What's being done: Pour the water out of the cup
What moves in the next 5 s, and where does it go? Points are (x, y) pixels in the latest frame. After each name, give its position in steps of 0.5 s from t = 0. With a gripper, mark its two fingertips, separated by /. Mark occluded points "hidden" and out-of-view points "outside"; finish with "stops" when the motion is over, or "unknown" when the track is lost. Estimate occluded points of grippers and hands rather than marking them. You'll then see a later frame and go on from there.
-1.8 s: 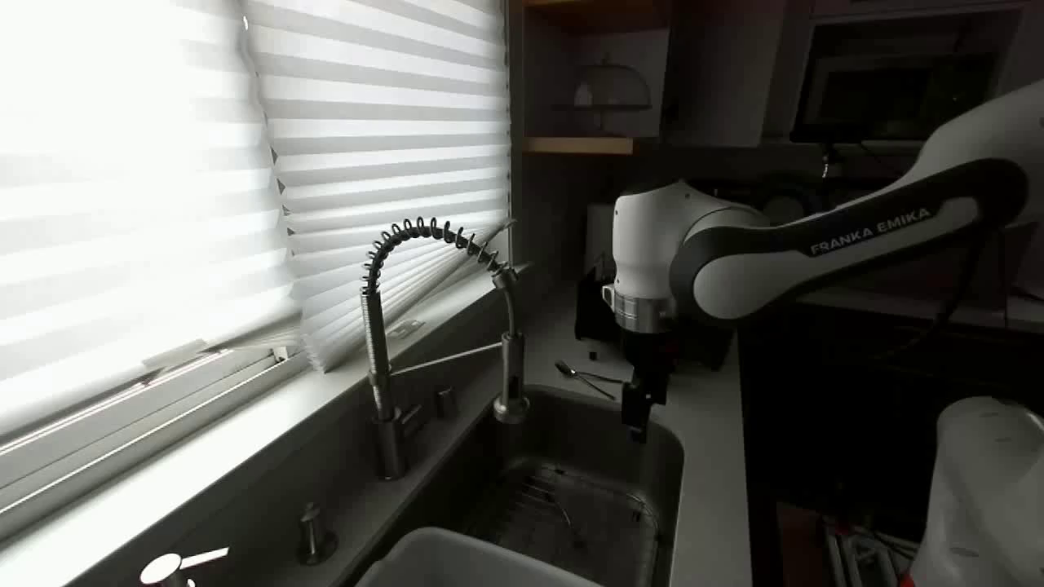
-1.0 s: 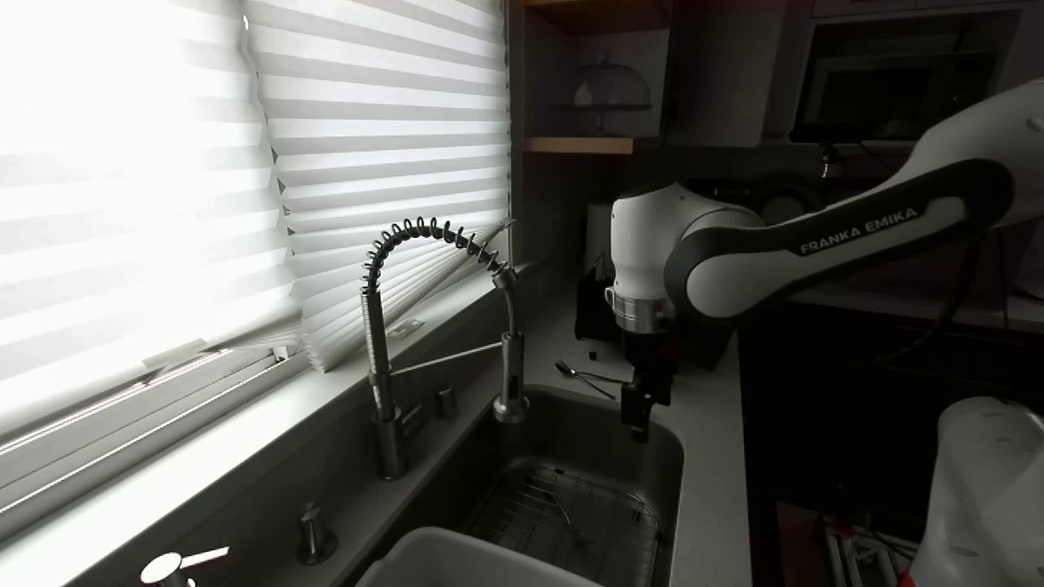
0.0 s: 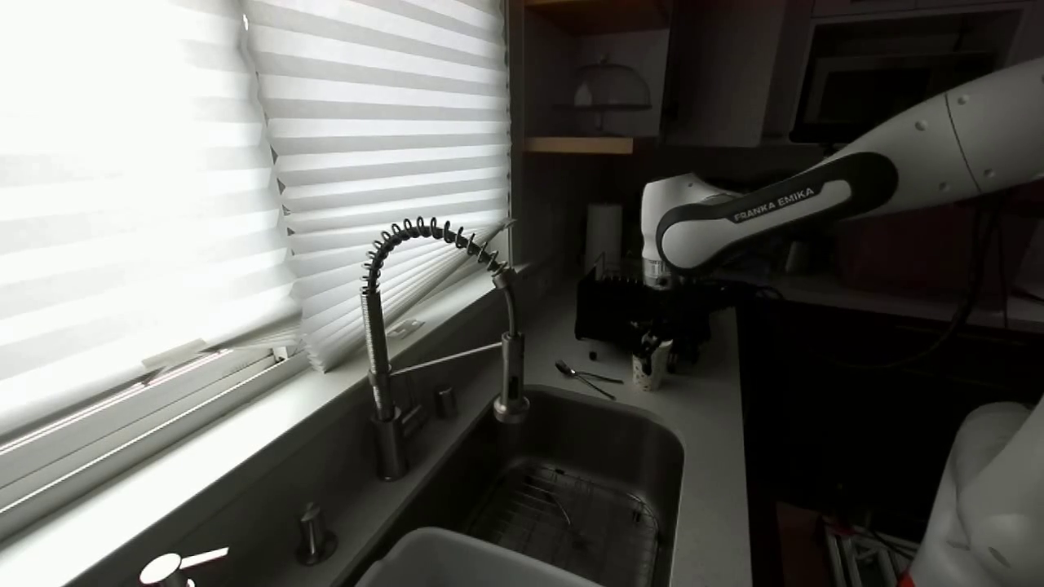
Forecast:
gripper: (690, 364)/(649, 375) (705, 343)/(663, 351) (714, 338)/(672, 347) (733, 321)/(691, 325) (708, 319)/(669, 323) (692, 328)/(655, 333) (685, 335)/(652, 339) (674, 343)/(663, 344) (667, 339)/(666, 339) (656, 334)/(654, 334) (660, 342)/(658, 342)

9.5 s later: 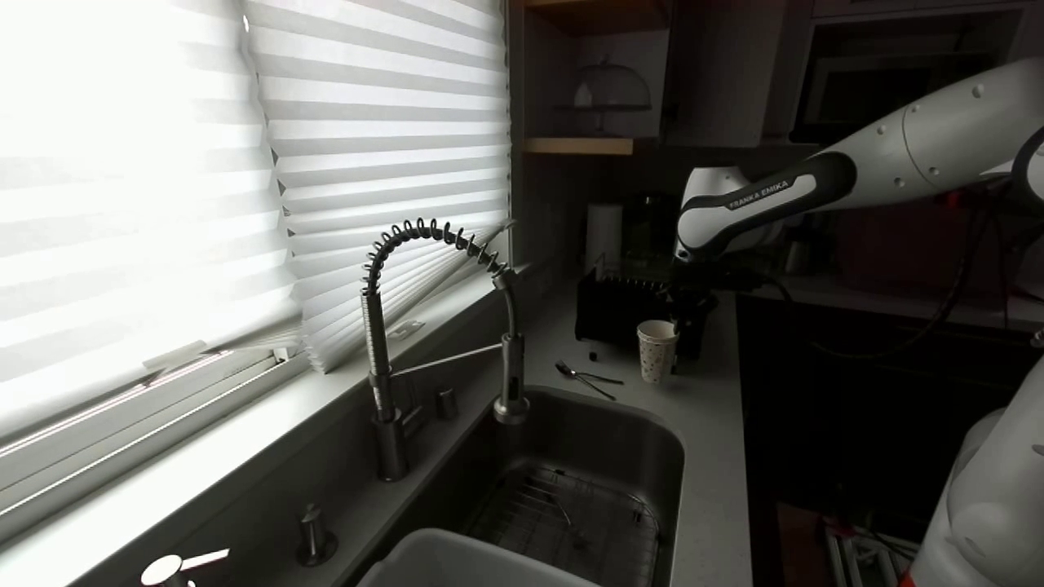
patterned paper cup: (656, 349) (656, 346) (657, 342) (657, 337) (651, 310) (647, 299) (644, 292) (635, 283) (617, 265) (603, 250) (601, 246)
gripper: (680, 334)/(678, 333) (679, 331)/(677, 331) (680, 330)/(678, 330) (679, 325)/(677, 324) (675, 296)/(673, 296) (670, 276)/(668, 276) (669, 275)/(667, 275) (664, 269)/(661, 269) (641, 245)/(639, 246) (621, 226)/(619, 227) (621, 227)/(619, 227)

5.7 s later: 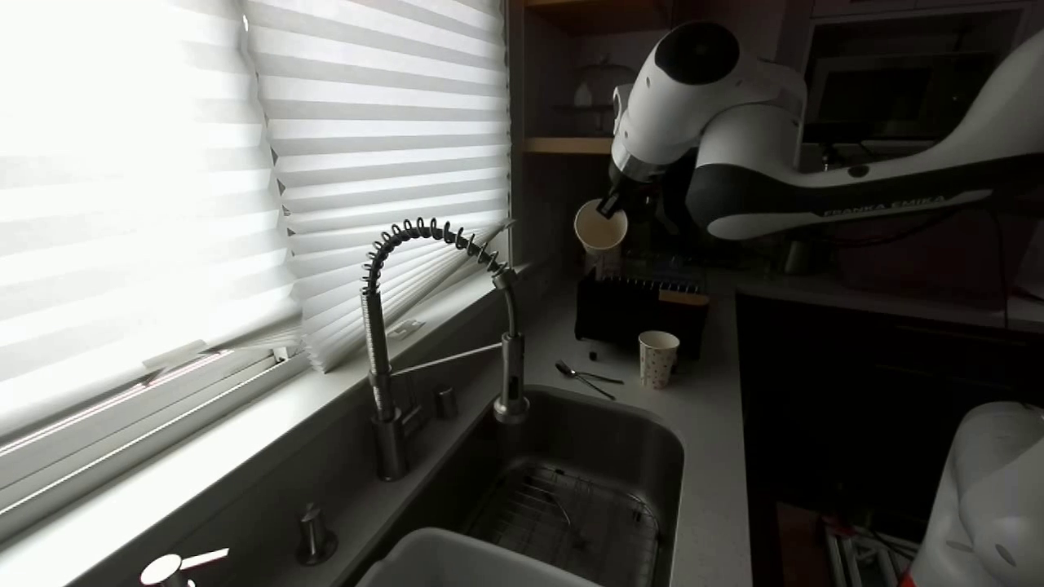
patterned paper cup: (600, 228) (594, 222) (587, 216) (583, 206) (579, 176) (576, 170) (589, 214) (623, 250) (664, 290) (673, 299) (689, 307)
gripper: (616, 204)/(615, 206) (599, 192)/(598, 194) (593, 188)/(592, 190) (588, 176)/(588, 179) (583, 148)/(583, 151) (579, 141)/(579, 144) (594, 185)/(593, 188) (630, 223)/(629, 226) (674, 261)/(673, 263) (681, 268)/(680, 270) (712, 282)/(711, 284)

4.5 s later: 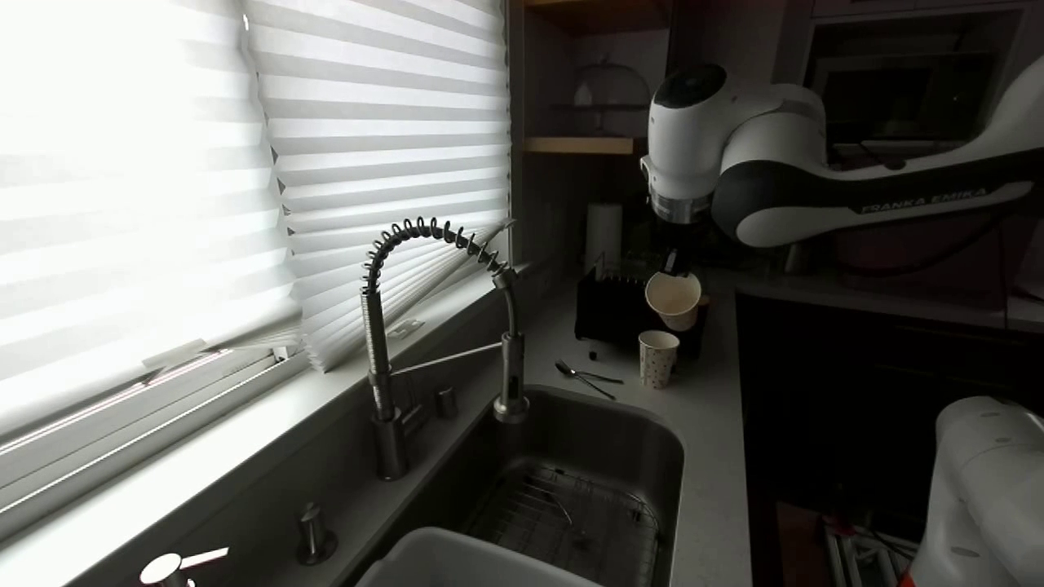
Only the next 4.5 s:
patterned paper cup: (674, 300) (690, 308) (703, 314) (688, 313) (672, 311) (663, 314) (664, 325) (666, 344) (669, 357) (669, 357)
gripper: (683, 270)/(682, 272) (714, 283)/(713, 284) (715, 288)/(713, 289) (687, 278)/(684, 278) (680, 287)/(677, 288) (685, 295)/(683, 295) (684, 309)/(681, 309) (688, 318)/(685, 318) (701, 307)/(674, 309) (712, 273)/(668, 277)

